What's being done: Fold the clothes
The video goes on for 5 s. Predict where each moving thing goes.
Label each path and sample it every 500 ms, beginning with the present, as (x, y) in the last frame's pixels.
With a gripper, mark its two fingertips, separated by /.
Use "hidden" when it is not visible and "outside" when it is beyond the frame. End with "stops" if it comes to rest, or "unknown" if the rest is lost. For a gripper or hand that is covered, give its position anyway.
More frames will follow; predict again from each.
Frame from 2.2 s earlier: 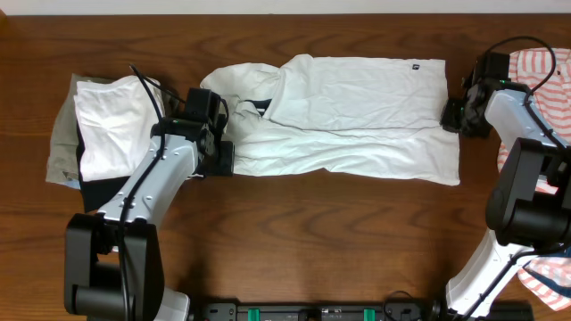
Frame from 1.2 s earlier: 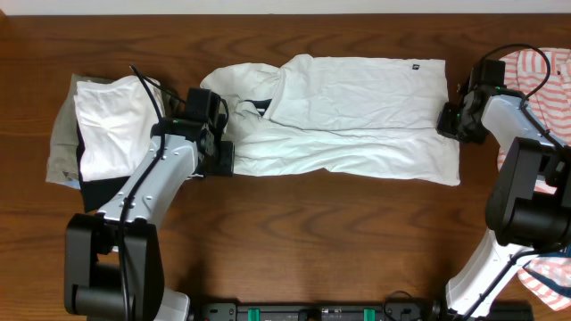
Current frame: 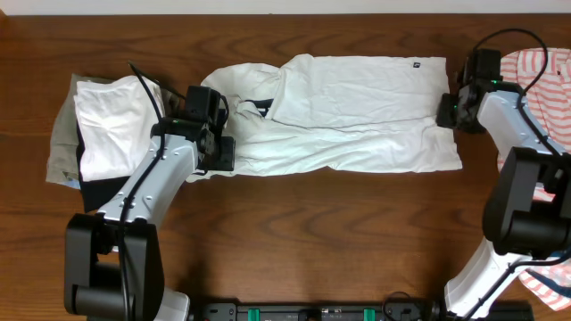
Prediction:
white Puma T-shirt: (335, 115) (335, 115) (346, 120) (356, 125) (364, 128) (364, 128) (364, 127) (363, 125) (361, 128) stops
robot's left gripper: (207, 156)/(229, 158) (209, 165)/(225, 166) (207, 167)/(226, 168) (206, 179)/(228, 181) (217, 177)/(242, 178) (215, 176)/(241, 177) (227, 175)/(231, 176) (190, 140)/(191, 140) (179, 152)/(191, 153) (202, 128)/(214, 129) (221, 58)/(237, 61)
robot's right gripper: (445, 119)/(461, 123) (437, 143)/(448, 145) (429, 153)/(438, 155) (469, 171)/(475, 173) (469, 171)/(476, 174) (469, 171)/(475, 174) (469, 171)/(475, 174) (469, 171)/(475, 174) (469, 171)/(476, 174) (468, 171)/(475, 174) (477, 93)/(496, 99)

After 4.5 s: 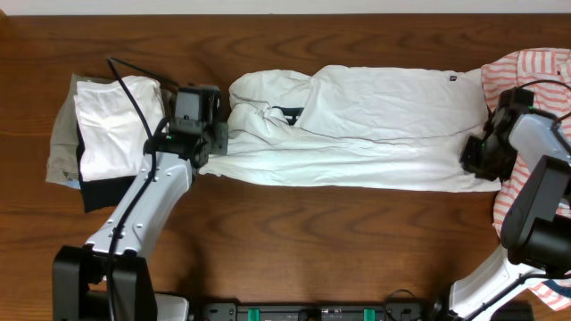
robot's left gripper: (202, 128)/(214, 129) (221, 58)/(237, 61) (254, 100)/(270, 104) (245, 103)/(262, 107) (242, 98)/(259, 104) (241, 101)/(258, 107) (249, 106)/(250, 107) (233, 70)/(234, 71) (230, 93)/(231, 93) (234, 99)/(235, 99) (243, 108)/(244, 108)
robot's right gripper: (468, 171)/(475, 174) (477, 93)/(496, 99) (470, 104)/(490, 110) (470, 105)/(490, 111) (470, 106)/(489, 112) (470, 106)/(489, 113) (471, 107)/(488, 112) (471, 106)/(489, 111) (471, 106)/(489, 111) (471, 105)/(489, 111) (468, 112)/(486, 118)

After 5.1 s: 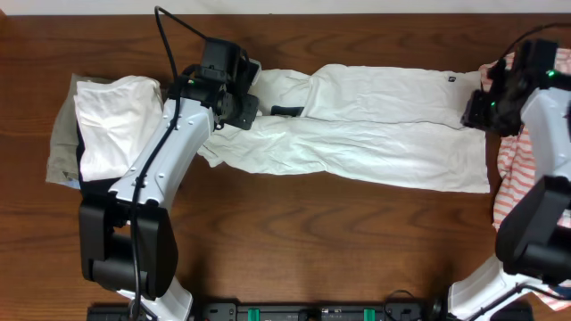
white Puma T-shirt: (353, 125) (353, 125) (353, 125) (353, 123) (350, 110) (340, 99) (330, 115) (319, 131) (327, 134) (323, 82) (306, 35)
robot's left gripper: (243, 108)/(244, 108) (243, 108)/(244, 109) (243, 108)/(244, 109) (243, 108)/(244, 108) (205, 66)/(206, 67) (132, 70)/(134, 70) (108, 81)/(110, 81) (18, 102)/(20, 102) outside outside outside
robot's right gripper: (463, 119)/(480, 124) (467, 119)/(487, 125) (467, 125)/(488, 132) (468, 127)/(468, 127) (537, 67)/(537, 67) outside outside outside (569, 43)/(569, 43) outside outside

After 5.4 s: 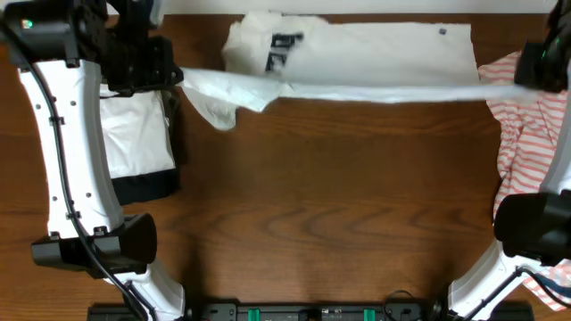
white Puma T-shirt: (346, 66) (344, 114) (346, 125) (346, 125) (344, 118) stops
robot's left gripper: (178, 76)/(179, 76) (184, 99)/(185, 99) (218, 164)/(219, 164) (201, 174)/(202, 174) (206, 119)/(207, 119) (209, 103)/(210, 103) (217, 88)/(218, 88) (235, 86)/(236, 86) (227, 68)/(234, 68) (219, 102)/(237, 104) (218, 126)/(236, 127)
robot's right gripper: (537, 83)/(537, 83) (507, 145)/(507, 145) (489, 171)/(489, 171) (491, 167)/(491, 167) (501, 151)/(501, 151) (495, 142)/(495, 142) (492, 137)/(492, 137) (492, 137)/(492, 137) (485, 150)/(485, 150) (486, 147)/(486, 147) (487, 132)/(493, 136)

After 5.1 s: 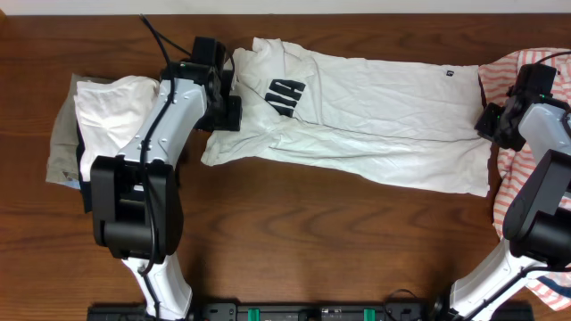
white Puma T-shirt: (348, 115) (348, 115) (348, 115) (348, 115) (348, 115) (349, 117) (351, 119) (350, 122) (349, 126) (347, 129) (346, 130)
robot's left gripper: (218, 122)/(237, 123) (213, 143)/(236, 144) (205, 154)/(230, 156) (205, 147)/(230, 150) (214, 151)/(220, 151) (211, 144)/(212, 144) (200, 135)/(201, 135) (198, 155)/(200, 155) (195, 172)/(197, 172) (190, 175)/(198, 175) (193, 126)/(209, 125)
robot's right gripper: (486, 131)/(495, 136) (479, 142)/(497, 151) (469, 161)/(488, 171) (465, 170)/(484, 180) (473, 178)/(476, 180) (478, 180)/(478, 180) (484, 185)/(484, 185) (483, 185)/(492, 189) (482, 183)/(500, 191) (476, 173)/(498, 182) (479, 136)/(503, 146)

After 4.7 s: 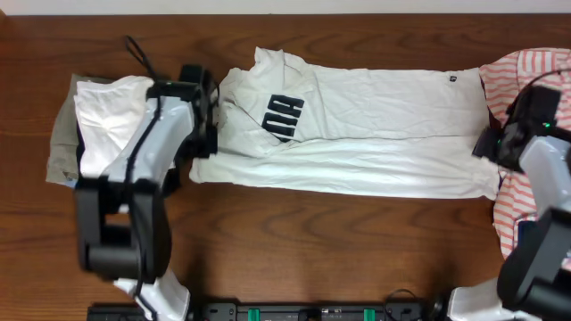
white Puma T-shirt: (346, 130) (346, 130) (346, 131) (343, 135) (343, 144) stops
robot's left gripper: (188, 149)/(199, 149) (205, 130)/(212, 130) (214, 161)/(220, 160) (211, 186)/(218, 185) (211, 201)/(213, 201) (210, 197)/(213, 197) (182, 123)/(218, 121) (201, 70)/(235, 70) (234, 37)/(263, 38) (250, 50)/(277, 51) (255, 55)/(269, 56)
robot's right gripper: (483, 143)/(508, 153) (482, 138)/(498, 143) (469, 155)/(475, 157) (459, 174)/(470, 178) (458, 183)/(468, 187) (459, 183)/(470, 188) (489, 122)/(514, 131) (481, 117)/(506, 125) (476, 122)/(502, 130) stops

